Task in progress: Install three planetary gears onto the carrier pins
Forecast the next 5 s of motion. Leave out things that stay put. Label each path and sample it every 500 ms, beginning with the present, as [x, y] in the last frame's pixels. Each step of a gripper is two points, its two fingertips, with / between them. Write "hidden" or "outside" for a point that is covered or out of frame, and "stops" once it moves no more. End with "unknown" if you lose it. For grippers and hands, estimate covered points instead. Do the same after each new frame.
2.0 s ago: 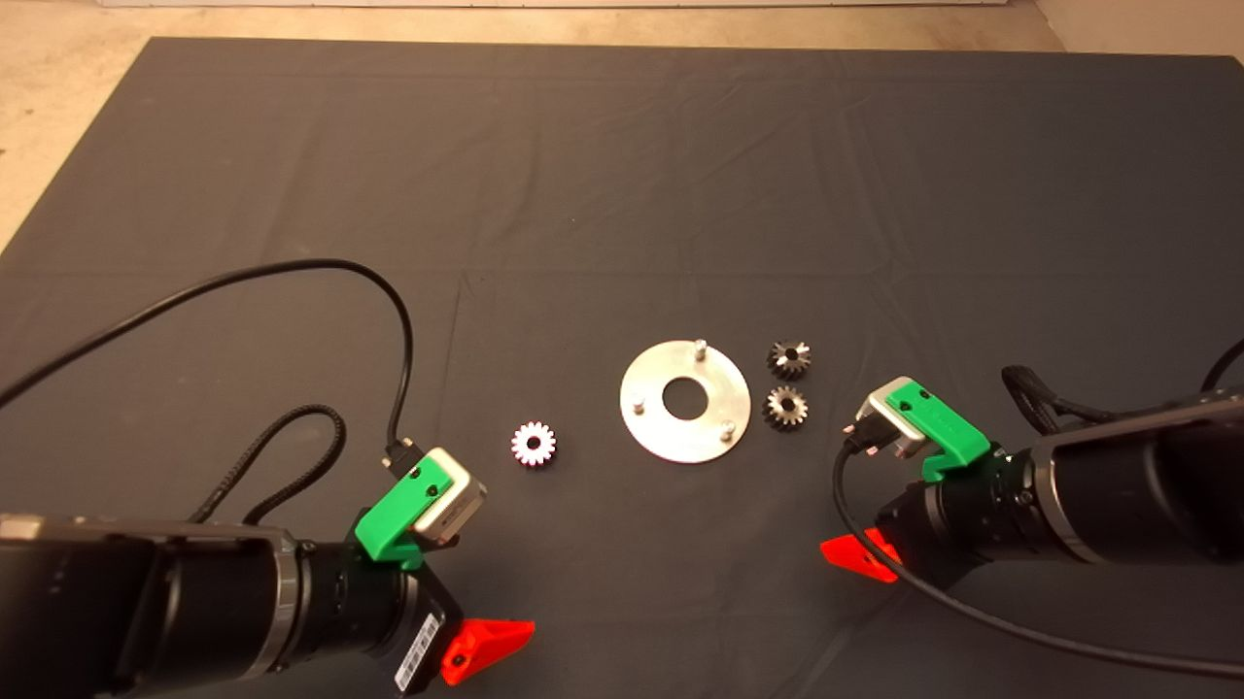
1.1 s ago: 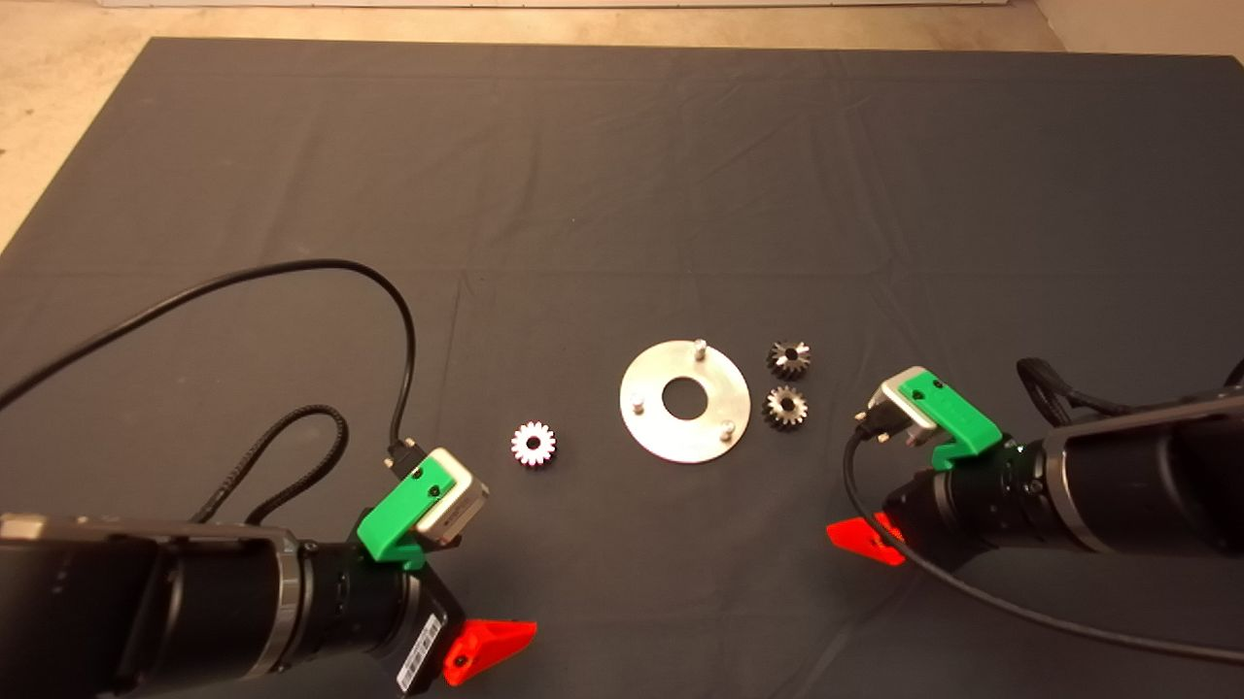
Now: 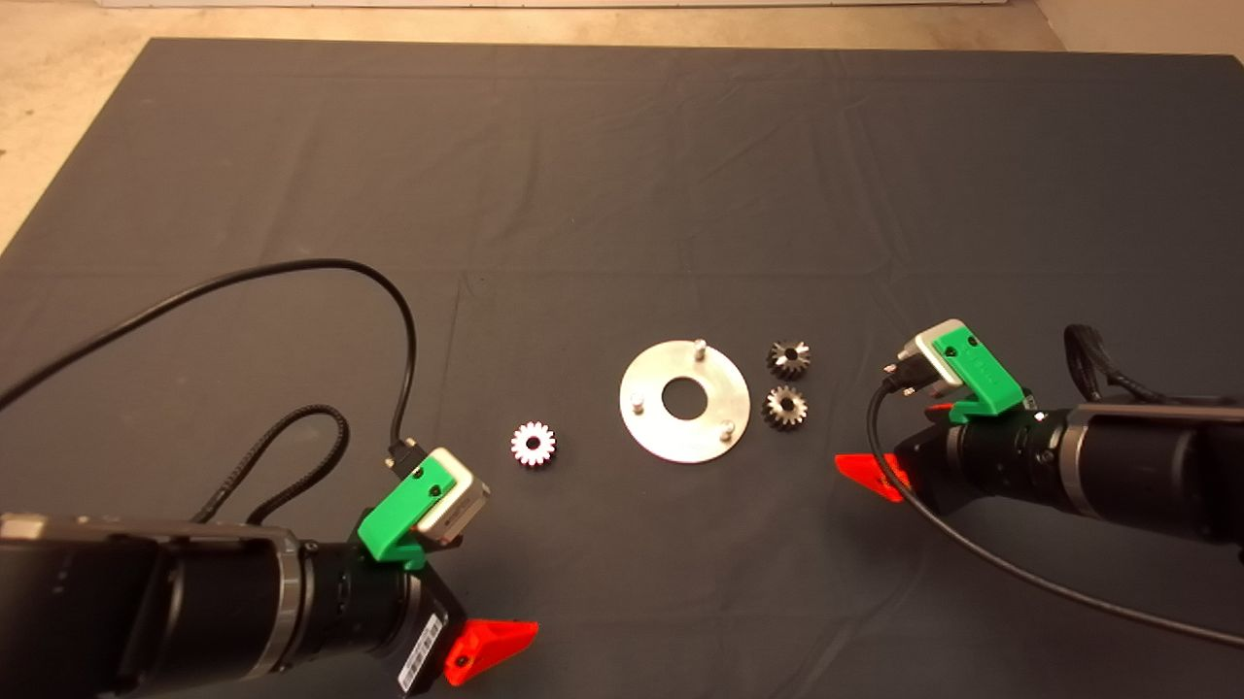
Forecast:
robot's right gripper: [845, 453]/[925, 414] [852, 451]/[933, 414] [836, 463]/[915, 426] [801, 445]/[878, 412] [770, 434]/[845, 402] [767, 435]/[840, 403] [772, 438]/[838, 409] [779, 431]/[837, 407] [774, 430]/[825, 408] stops

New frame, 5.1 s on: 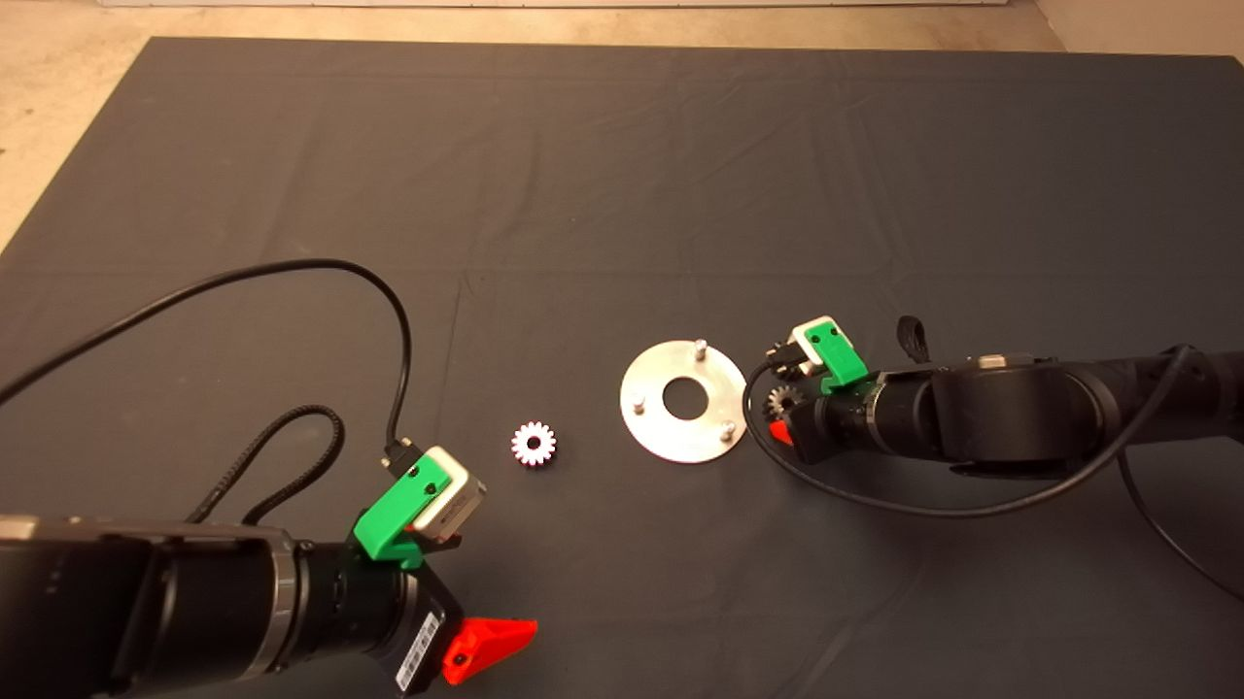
small steel gear: [785, 406] [785, 406] [786, 405] [787, 404] [788, 401] [789, 398] [788, 391] [784, 379] [777, 384] [770, 393] [760, 403]
robot's right gripper: [778, 422]/[822, 404] [779, 418]/[815, 403] [774, 417]/[811, 402] [776, 415]/[808, 402] [776, 410]/[808, 398] [778, 406]/[808, 394] [777, 410]/[805, 399] [771, 409]/[799, 396] [773, 389]/[802, 375] [768, 417]/[797, 402] [753, 418]/[782, 402]

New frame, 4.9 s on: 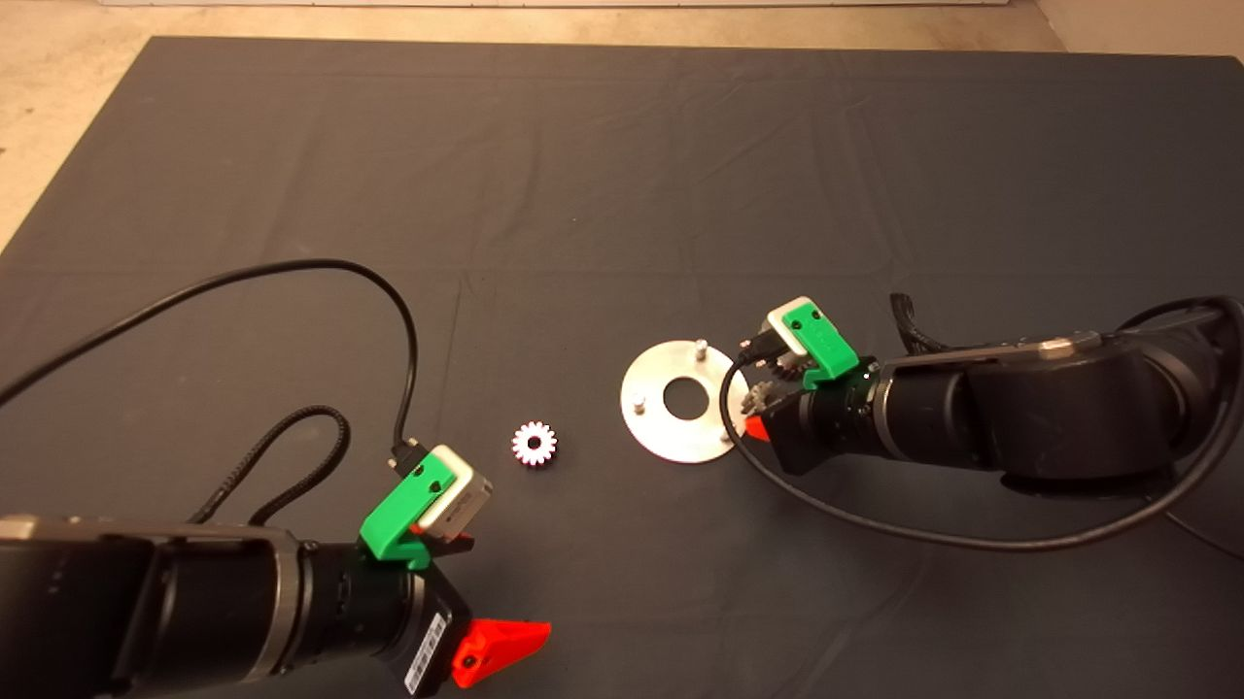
small steel gear: [762, 402] [756, 405] [748, 400] [743, 404] [743, 414] [740, 412] [735, 410] [736, 414] stops
robot's right gripper: [755, 416]/[784, 401] [747, 421]/[776, 405] [738, 413]/[767, 398] [731, 415]/[760, 400] [731, 426]/[759, 411] [731, 426]/[759, 412] [723, 421]/[752, 406] [723, 421]/[752, 407] [724, 435]/[752, 421] [724, 435]/[752, 421] [712, 432]/[740, 418]

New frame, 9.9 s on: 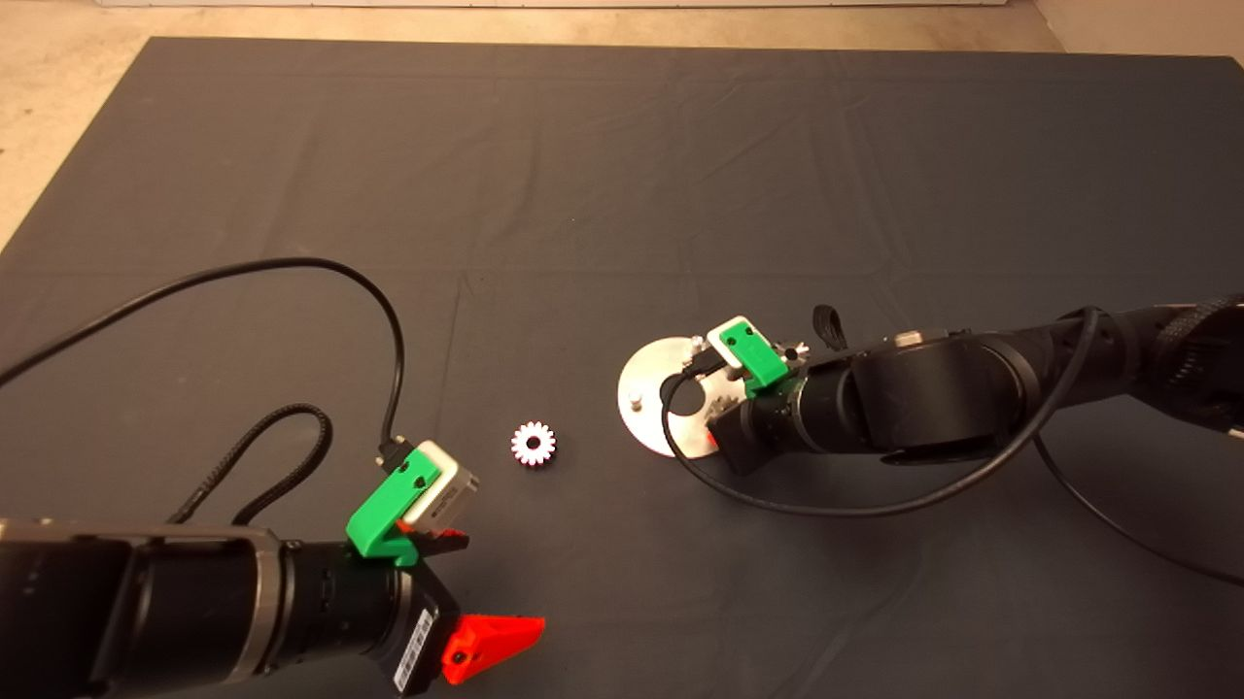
robot's right gripper: [714, 429]/[741, 413] [711, 427]/[738, 412] [710, 428]/[737, 411] [708, 430]/[737, 412] [702, 433]/[739, 410] [706, 407]/[752, 380] [752, 379]/[806, 352] [809, 363]/[871, 337] [812, 380]/[874, 354] [809, 398]/[870, 375] [795, 376]/[855, 356]

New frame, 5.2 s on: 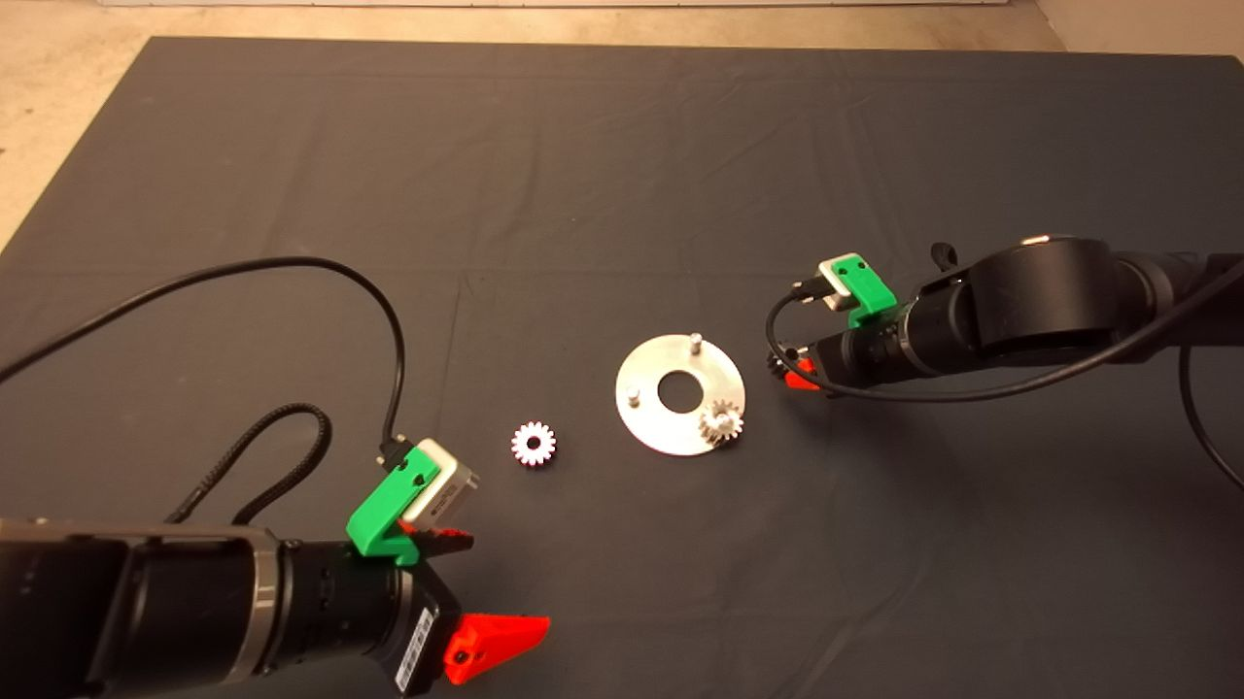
robot's right gripper: [794, 374]/[853, 354] [790, 368]/[843, 351] [783, 369]/[831, 354] [782, 365]/[823, 352] [781, 372]/[821, 360] [774, 367]/[814, 356] [767, 361]/[806, 351] [770, 361]/[806, 351] stops

